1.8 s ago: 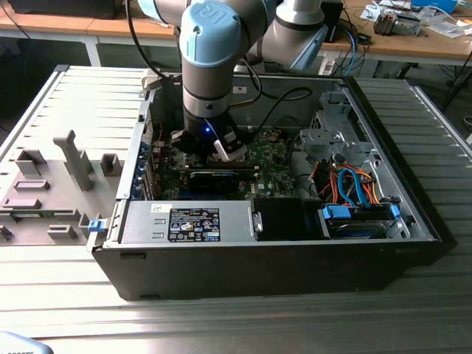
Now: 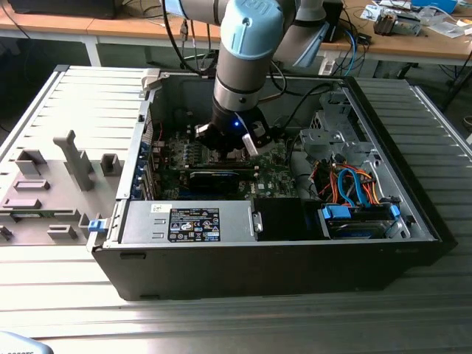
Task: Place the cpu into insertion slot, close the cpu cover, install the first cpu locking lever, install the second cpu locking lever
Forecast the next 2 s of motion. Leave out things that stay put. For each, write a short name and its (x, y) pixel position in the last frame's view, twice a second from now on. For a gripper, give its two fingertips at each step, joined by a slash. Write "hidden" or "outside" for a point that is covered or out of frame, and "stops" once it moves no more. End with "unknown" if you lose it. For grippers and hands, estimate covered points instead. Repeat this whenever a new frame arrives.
gripper: (224, 158)/(223, 158) (225, 153)/(225, 153) (226, 151)/(226, 151) (228, 147)/(227, 147) (228, 142)/(228, 142)

